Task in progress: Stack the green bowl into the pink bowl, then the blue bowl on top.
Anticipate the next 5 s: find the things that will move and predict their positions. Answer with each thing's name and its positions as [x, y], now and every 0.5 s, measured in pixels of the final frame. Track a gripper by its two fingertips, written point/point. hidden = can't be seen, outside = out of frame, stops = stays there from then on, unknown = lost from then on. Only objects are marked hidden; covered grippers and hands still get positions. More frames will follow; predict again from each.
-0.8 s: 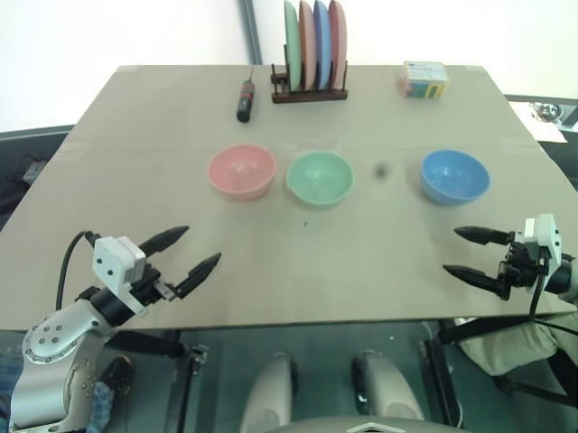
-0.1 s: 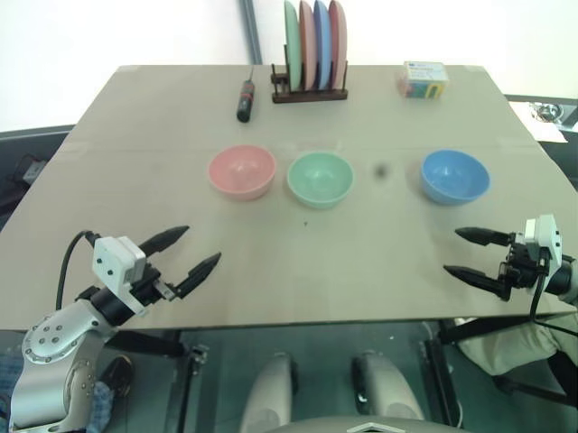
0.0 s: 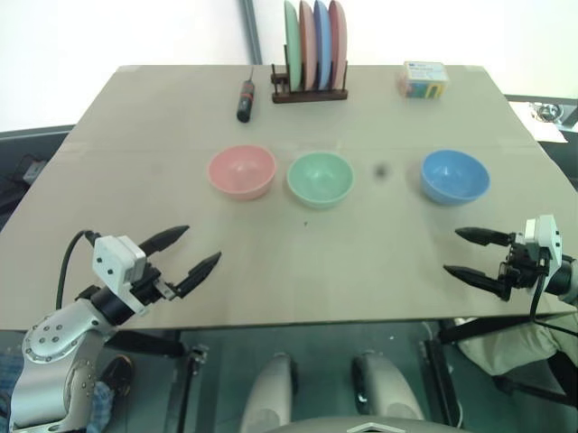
pink bowl: [242, 172] [245, 171] [248, 170] [246, 170] [265, 192] [305, 219] [318, 210] [313, 218] [310, 223] stops
green bowl: [321, 180] [323, 180] [326, 180] [326, 180] [328, 179] [334, 174] [338, 166] [332, 168] [329, 168] [329, 164] [329, 160]
left gripper: [190, 226]/[221, 252] [201, 207]/[232, 232] [231, 177]/[256, 202] [248, 183]/[264, 197] [272, 210]/[281, 220] [305, 241]/[307, 255] [315, 226]/[313, 249] [270, 202]/[278, 224] [221, 192]/[236, 211] [203, 202]/[220, 221] [184, 213]/[205, 232]
right gripper: [454, 231]/[443, 266] [443, 204]/[430, 244] [440, 201]/[427, 243] [444, 203]/[429, 245] [445, 202]/[429, 244] [442, 202]/[426, 244] [437, 202]/[421, 244] [417, 186]/[403, 227] [393, 172]/[385, 210] [368, 177]/[362, 203] [342, 182]/[339, 195]

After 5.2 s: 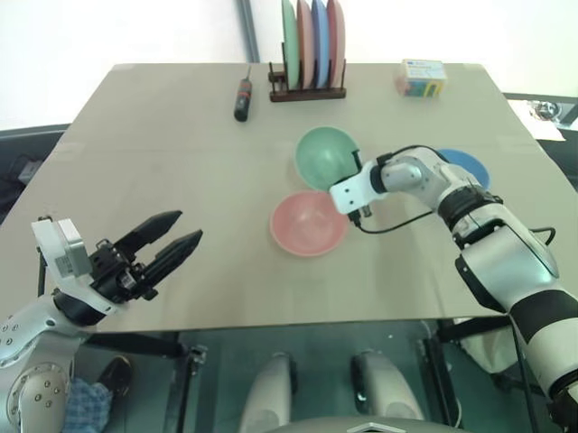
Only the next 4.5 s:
green bowl: [328, 159] [321, 184] [314, 210] [311, 220] stops
blue bowl: [454, 177] [455, 177] [457, 177] [457, 177] [457, 177] [461, 175] [441, 161] [380, 154] [349, 183] [317, 212]
left gripper: [182, 212]/[202, 231] [192, 207]/[211, 227] [202, 203]/[219, 223] [213, 201]/[228, 221] [219, 198]/[233, 219] [223, 195]/[237, 216] [224, 195]/[237, 217] [221, 201]/[234, 222] [215, 214]/[229, 234] [208, 227]/[223, 246]
right gripper: [337, 182]/[334, 194] [339, 178]/[344, 201] [341, 174]/[354, 208] [403, 144]/[394, 178] [434, 163]/[411, 186] [450, 180]/[431, 195] [430, 179]/[417, 191] [403, 174]/[384, 193] [419, 185]/[402, 213] [436, 196]/[421, 232]

